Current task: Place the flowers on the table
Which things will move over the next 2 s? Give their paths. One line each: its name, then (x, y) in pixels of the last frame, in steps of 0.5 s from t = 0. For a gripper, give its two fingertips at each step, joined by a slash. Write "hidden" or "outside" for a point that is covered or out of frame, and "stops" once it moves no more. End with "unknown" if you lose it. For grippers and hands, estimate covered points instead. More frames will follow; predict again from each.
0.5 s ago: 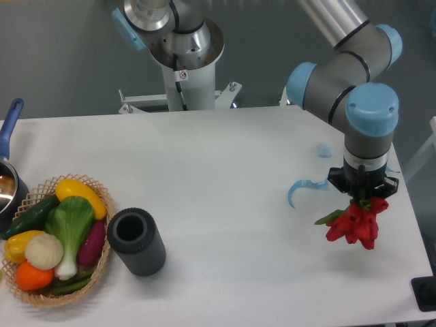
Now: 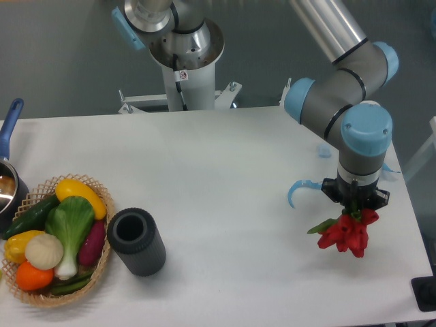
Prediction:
red tulip bouquet: (346, 229) (339, 241) (336, 253) (334, 260) (334, 260)
gripper: (353, 209)/(350, 209) (345, 221)/(342, 220) (342, 233)/(332, 231) (356, 226)/(316, 225) (368, 213)/(326, 213)

